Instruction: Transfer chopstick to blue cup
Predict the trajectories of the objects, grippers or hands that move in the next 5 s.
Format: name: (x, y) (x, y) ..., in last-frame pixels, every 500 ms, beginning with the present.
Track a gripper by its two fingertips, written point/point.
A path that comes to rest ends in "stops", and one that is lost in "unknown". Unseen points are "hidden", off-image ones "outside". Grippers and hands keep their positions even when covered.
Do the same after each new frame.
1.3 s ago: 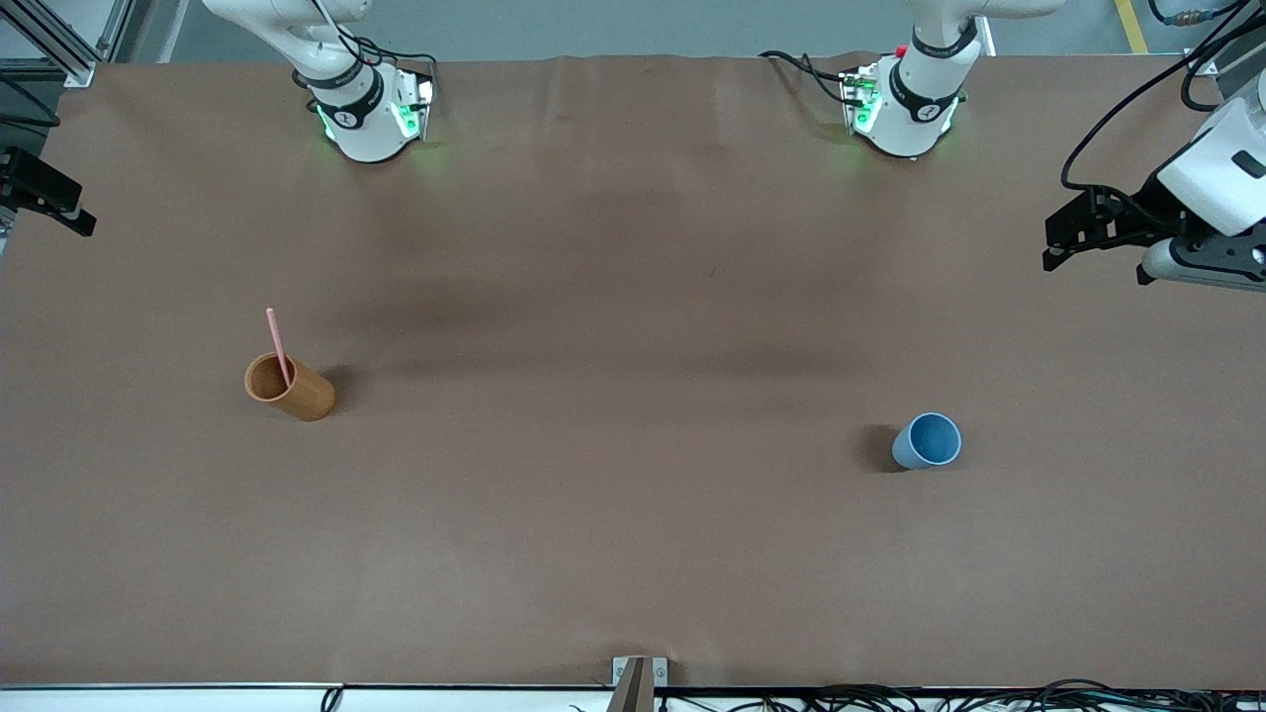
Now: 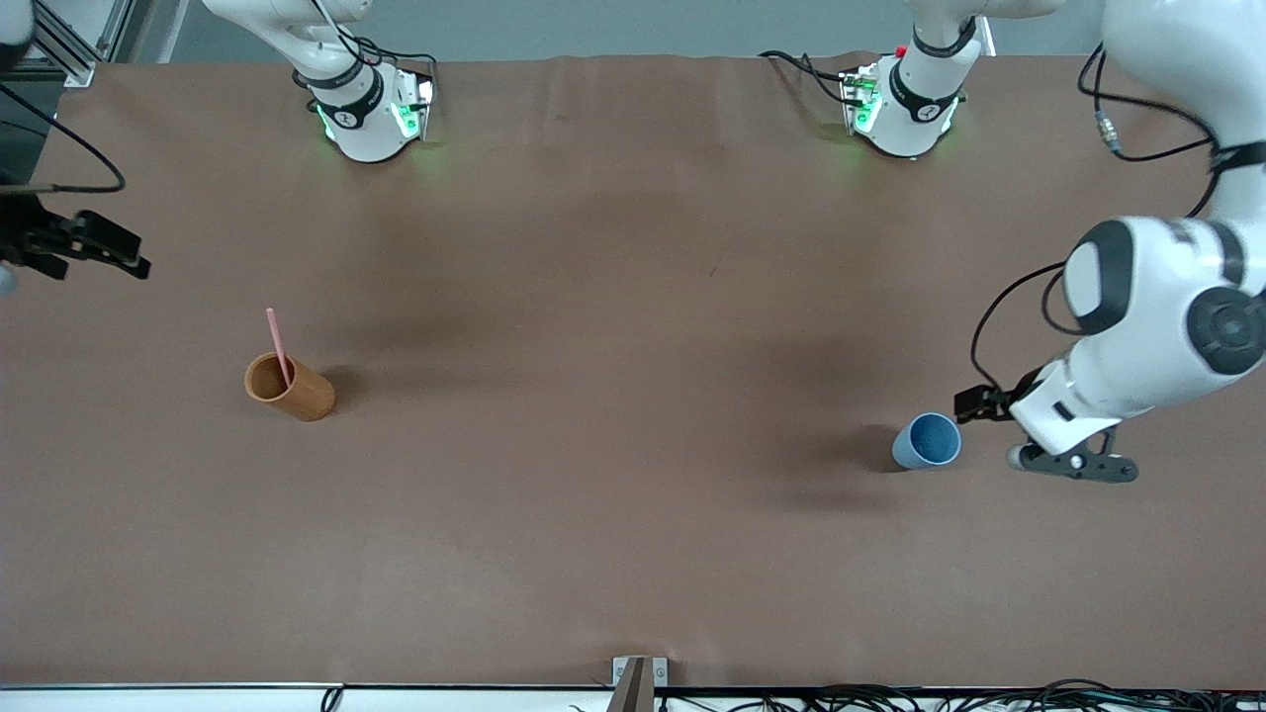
pink chopstick: (283, 360) (283, 360) (283, 360) (283, 360) (283, 360) (282, 362) (276, 364) (237, 346) (242, 335) (361, 334) (543, 337)
blue cup: (926, 441) (926, 441) (926, 441) (886, 443) (761, 404) (698, 390) (661, 386) stops
robot's left gripper: (963, 418)/(1027, 427) (926, 437)/(981, 441) (933, 443)/(953, 444) (925, 453)/(928, 453) (777, 403)/(780, 402) (682, 377)/(685, 376) (678, 379)/(681, 378) (670, 386)/(691, 377) (724, 383)/(786, 367) (890, 372)/(965, 367) (1031, 280)/(1118, 288)
robot's right gripper: (67, 272)/(144, 272) (159, 296)/(221, 296) (213, 312)/(261, 311) (252, 322)/(286, 322) (262, 321)/(287, 321) (267, 319)/(279, 319) (254, 321)/(260, 321) (200, 298)/(206, 298) (162, 274)/(169, 275) (335, 287)/(341, 290) (546, 287)/(552, 290)

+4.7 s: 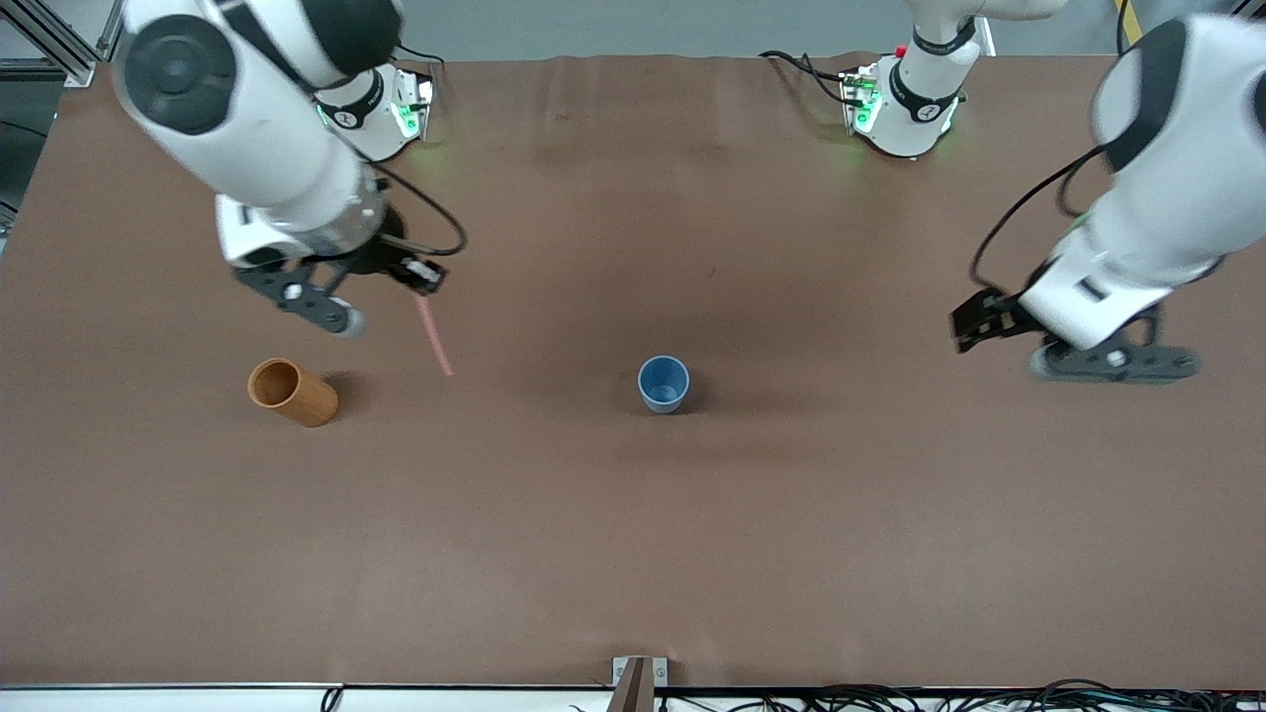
pink chopstick: (433, 332) (616, 340) (672, 340) (661, 347) (649, 355) stops
robot's left gripper: (963, 346)/(1042, 348) (1034, 250)/(1122, 258) (1029, 249)/(1115, 257) (1029, 253)/(1114, 261) (1045, 256)/(1130, 262) stops
robot's right gripper: (420, 283)/(426, 287) (612, 291)/(618, 295) (669, 295)/(674, 298) (655, 304)/(664, 309) (631, 308)/(668, 327) (420, 300)/(486, 328) (182, 261)/(254, 280) (44, 229)/(121, 244) outside/(70, 210) outside/(85, 219) (8, 240)/(95, 239)

